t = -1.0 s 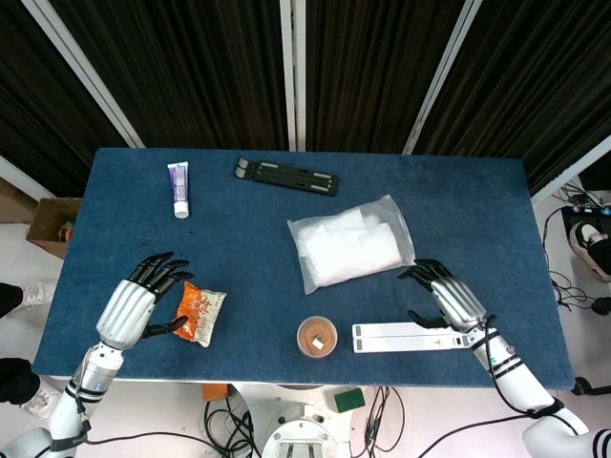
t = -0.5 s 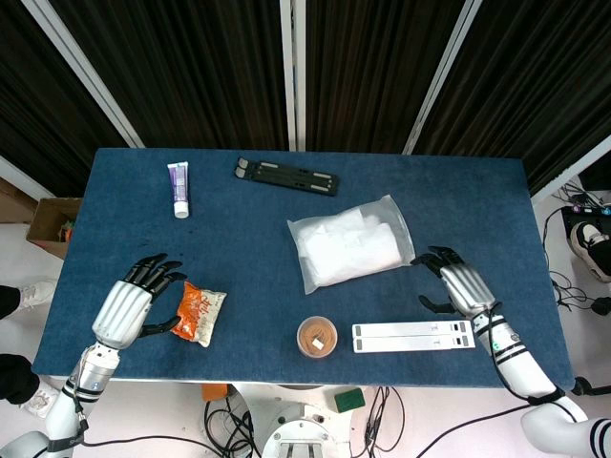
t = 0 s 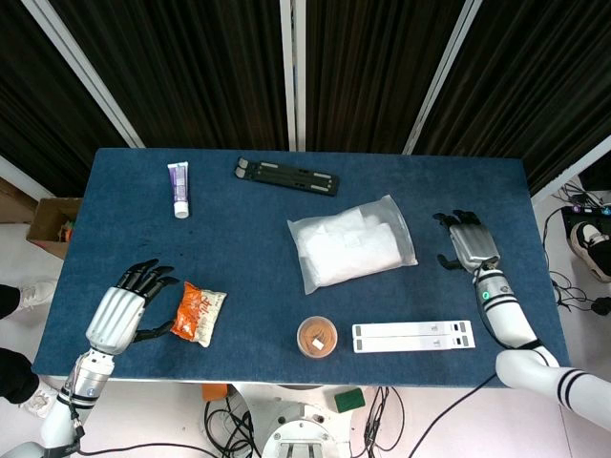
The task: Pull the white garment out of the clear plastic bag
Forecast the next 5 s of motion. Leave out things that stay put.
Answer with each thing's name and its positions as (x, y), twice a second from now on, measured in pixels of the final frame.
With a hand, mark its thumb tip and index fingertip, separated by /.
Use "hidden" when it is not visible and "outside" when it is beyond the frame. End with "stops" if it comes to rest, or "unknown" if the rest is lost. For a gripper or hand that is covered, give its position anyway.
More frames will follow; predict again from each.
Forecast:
white garment: (348, 247) (347, 247) (321, 259) (316, 261) (316, 261) (310, 261) (293, 261) (279, 264) (278, 263) (310, 256) (319, 254)
clear plastic bag: (351, 244) (347, 245) (325, 259) (321, 261) (321, 261) (314, 261) (296, 260) (281, 264) (280, 263) (312, 256) (321, 254)
left robot hand: (173, 323)/(179, 281) (168, 323)/(172, 282) (169, 325)/(174, 284) (170, 326)/(175, 284) (167, 325)/(172, 284) (163, 327)/(167, 285) (158, 330)/(162, 287) (154, 330)/(156, 287) (154, 330)/(156, 287) (203, 313)/(214, 276) (241, 290)/(254, 253)
right robot hand: (439, 256)/(433, 217) (385, 267)/(379, 226) (388, 282)/(378, 242) (398, 278)/(392, 254) (375, 271)/(371, 247) (360, 271)/(355, 243) (343, 269)/(336, 239) (325, 266)/(318, 239) (325, 262)/(320, 239) (362, 262)/(359, 241) (371, 263)/(369, 243)

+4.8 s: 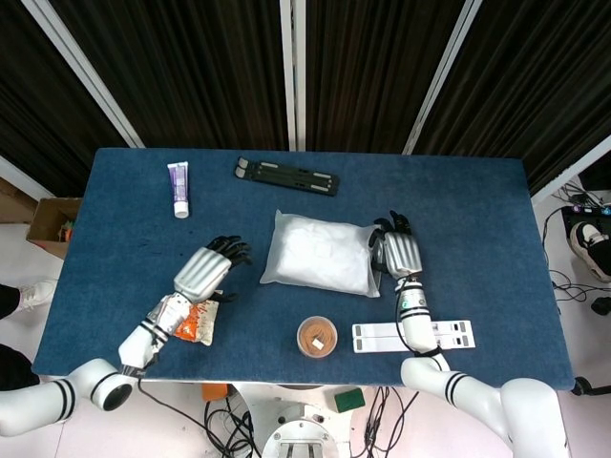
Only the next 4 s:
white garment: (320, 254) (317, 255) (317, 255) (317, 255) (315, 258) (320, 262) (359, 268) (402, 257) (409, 265)
clear plastic bag: (322, 254) (319, 255) (319, 255) (319, 255) (312, 256) (302, 256) (278, 247) (256, 248) (253, 249)
left robot hand: (234, 299)/(250, 261) (252, 277)/(261, 239) (261, 281)/(274, 249) (271, 291)/(284, 262) (260, 279)/(267, 261) (246, 269)/(248, 260) (220, 266)/(221, 257) (199, 260)/(200, 251) (184, 283)/(189, 232)
right robot hand: (372, 262)/(370, 242) (368, 264)/(367, 244) (368, 264)/(365, 244) (368, 264)/(365, 244) (369, 260)/(367, 246) (374, 256)/(373, 247) (404, 253)/(405, 243) (444, 239)/(445, 231) (449, 287)/(450, 234)

